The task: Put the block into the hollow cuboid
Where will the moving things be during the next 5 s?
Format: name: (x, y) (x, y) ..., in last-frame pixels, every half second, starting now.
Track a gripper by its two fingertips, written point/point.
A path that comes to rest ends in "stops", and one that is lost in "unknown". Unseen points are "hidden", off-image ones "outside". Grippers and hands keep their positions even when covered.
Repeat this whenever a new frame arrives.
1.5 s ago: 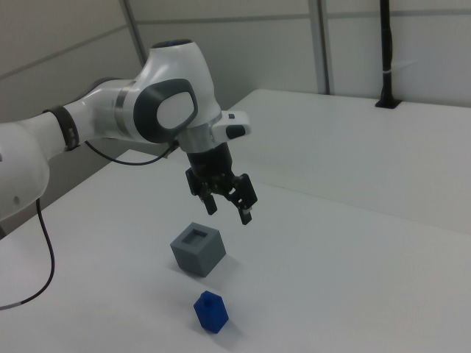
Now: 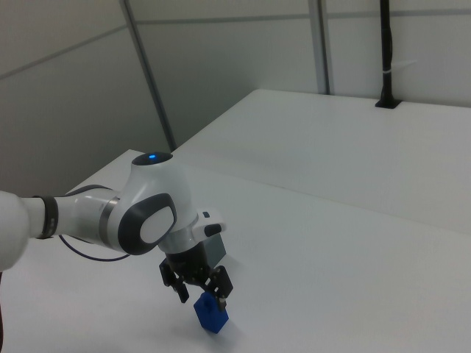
blue block: (211, 312) (208, 308) (201, 277) (193, 237) (187, 222) (187, 225) (194, 228) (200, 231) (205, 233) (207, 232) (209, 232)
gripper: (222, 307)/(188, 300) (214, 309)/(191, 305) (210, 257)/(191, 253) (194, 219)/(176, 215) (196, 222)/(179, 218) (192, 226)/(175, 222) (196, 227)/(179, 223) (205, 229)/(181, 222) (207, 216)/(175, 207) (232, 221)/(199, 208) (263, 226)/(229, 217)

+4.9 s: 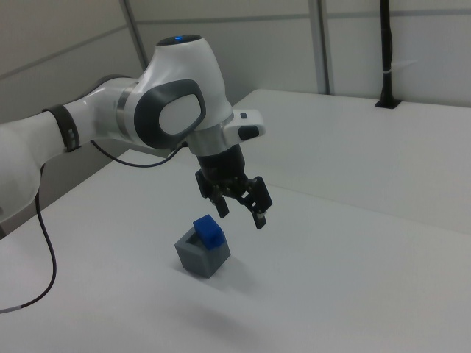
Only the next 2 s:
gripper: (261, 226)/(227, 216) (282, 243)/(248, 230) (289, 250)/(255, 236) (286, 249)/(252, 235) (261, 240)/(229, 231)

